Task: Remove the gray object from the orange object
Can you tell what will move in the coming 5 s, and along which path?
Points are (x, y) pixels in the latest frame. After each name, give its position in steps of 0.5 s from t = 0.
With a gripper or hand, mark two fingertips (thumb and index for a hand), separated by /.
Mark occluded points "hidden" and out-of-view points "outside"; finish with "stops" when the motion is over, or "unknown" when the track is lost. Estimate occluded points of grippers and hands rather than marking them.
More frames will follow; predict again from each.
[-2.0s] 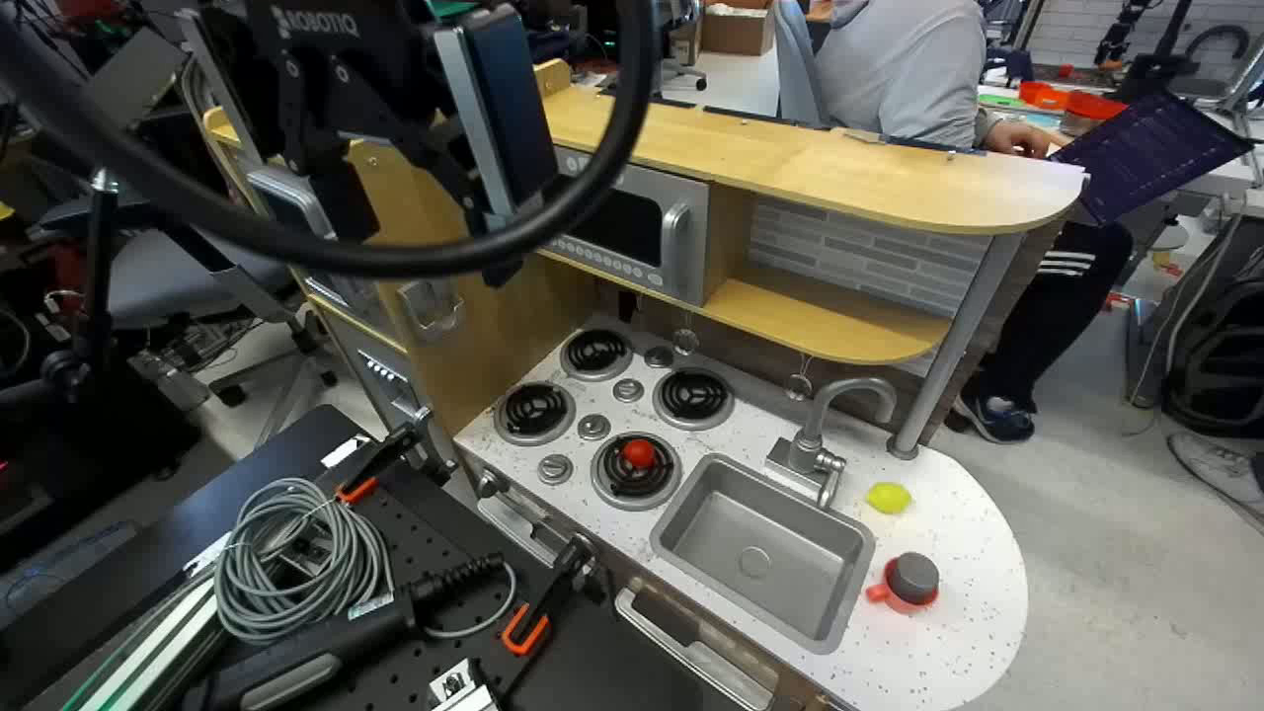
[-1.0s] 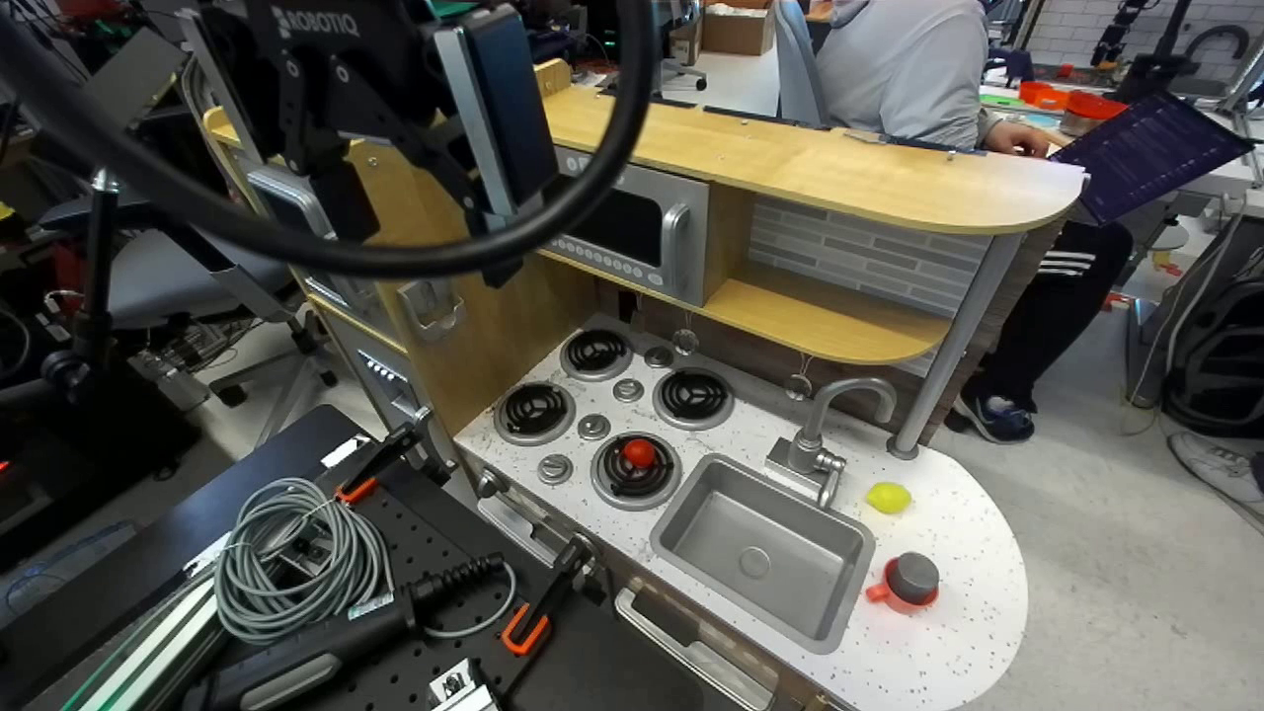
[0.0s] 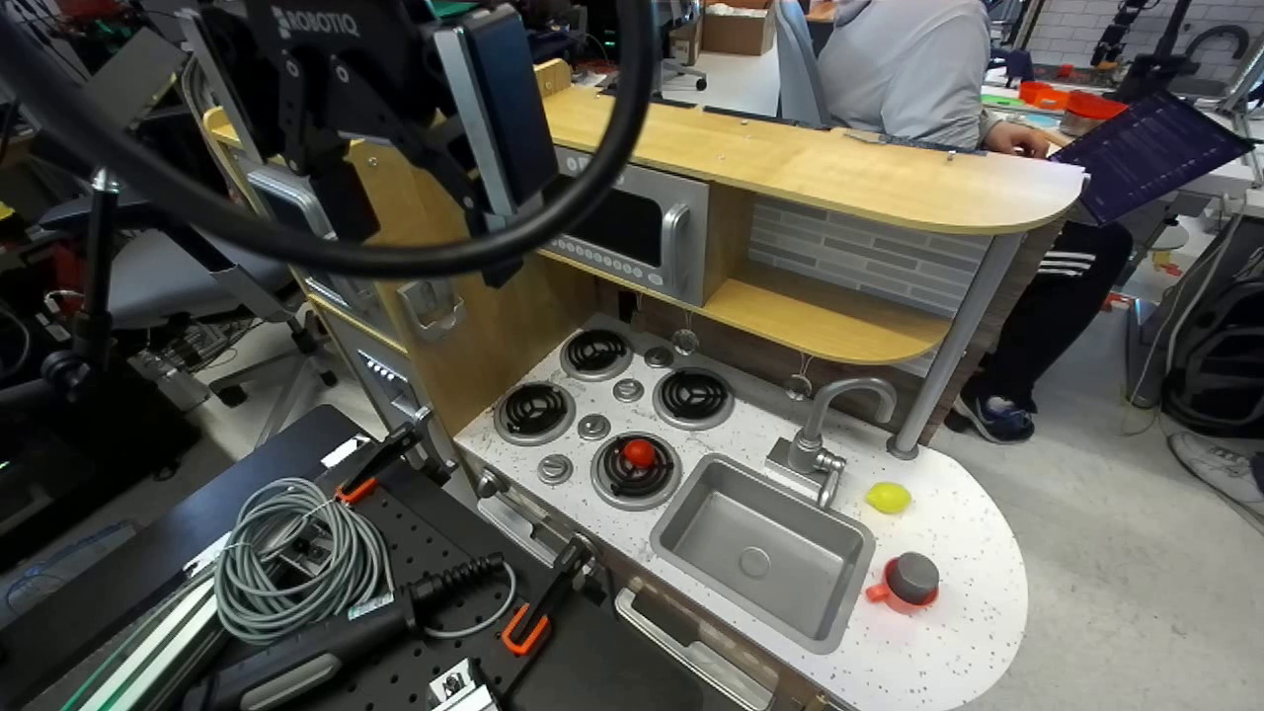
gripper: (506, 276)/(372, 242) (506, 276)/(372, 242) (505, 277)/(372, 243) (608, 326)/(486, 289) (737, 513)/(634, 461) (852, 656)/(746, 587) outside/(874, 701) outside/(939, 657) (1025, 686)/(943, 601) (1013, 632)/(934, 562) (985, 608)/(909, 547)

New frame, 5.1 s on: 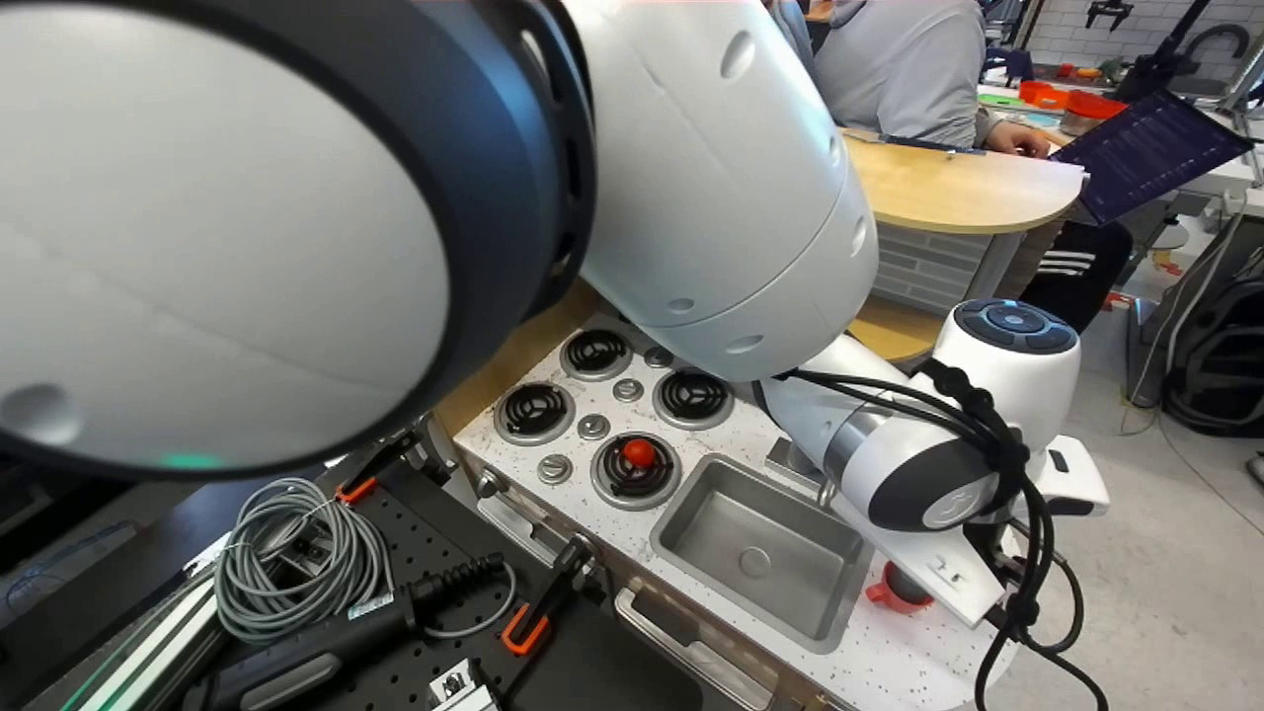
gray cup: (910, 581) (910, 581) (910, 581) (910, 581) (910, 581) (911, 576) (926, 589) hidden hidden hidden (883, 640)
human hand on the left: (1025, 150)/(1049, 148) (1025, 150)/(1049, 148) (1025, 150)/(1049, 148) (1025, 150)/(1049, 148) (1025, 150)/(1049, 148) (1025, 150)/(1049, 148) (1025, 150)/(1049, 148) (1011, 147)/(1033, 147) (997, 145)/(1016, 147) (983, 142)/(1001, 146) (979, 144)/(995, 148)
gripper: (980, 608)/(904, 547) (947, 599)/(872, 547) (949, 597)/(873, 548) (934, 591)/(890, 563) (937, 589)/(898, 565) (934, 583)/(895, 558) (957, 599)/(911, 572) (964, 692)/(914, 653) outside/(887, 681) (918, 708)/(875, 673) (908, 657)/(868, 626)

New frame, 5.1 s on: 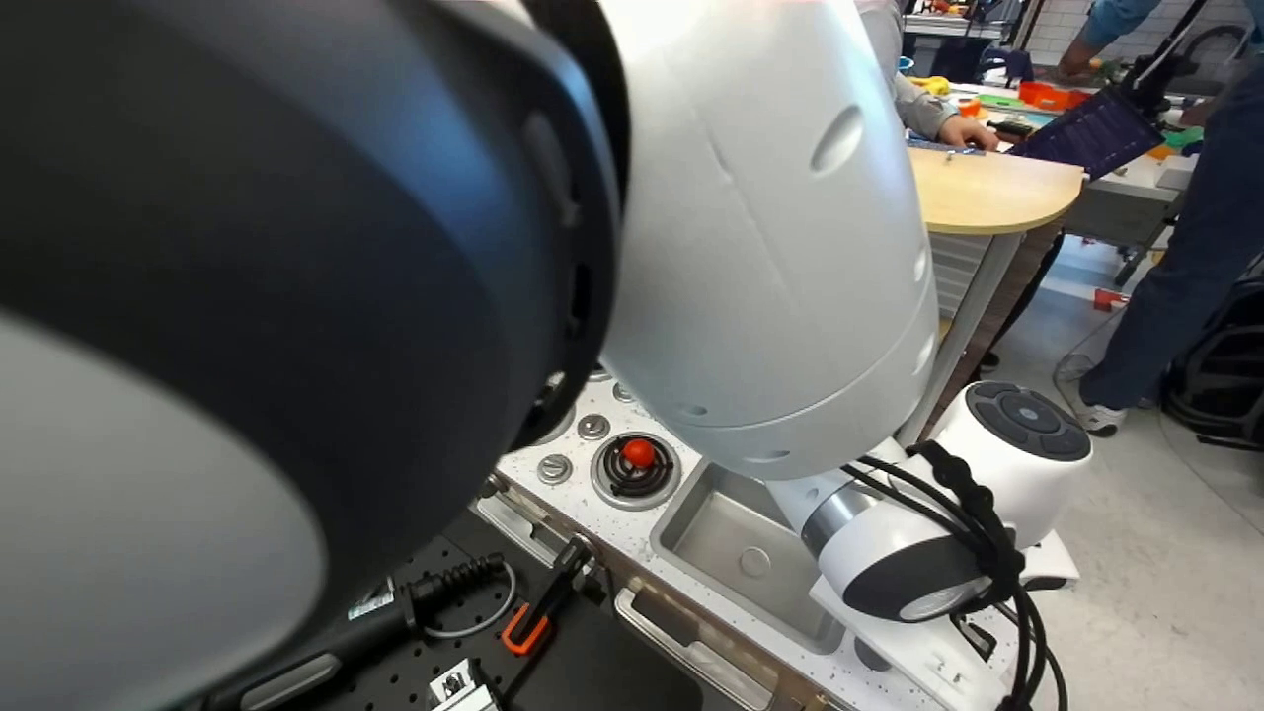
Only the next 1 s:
gripper: (909, 655)/(868, 623) (930, 676)/(851, 613) (978, 660)/(882, 594)

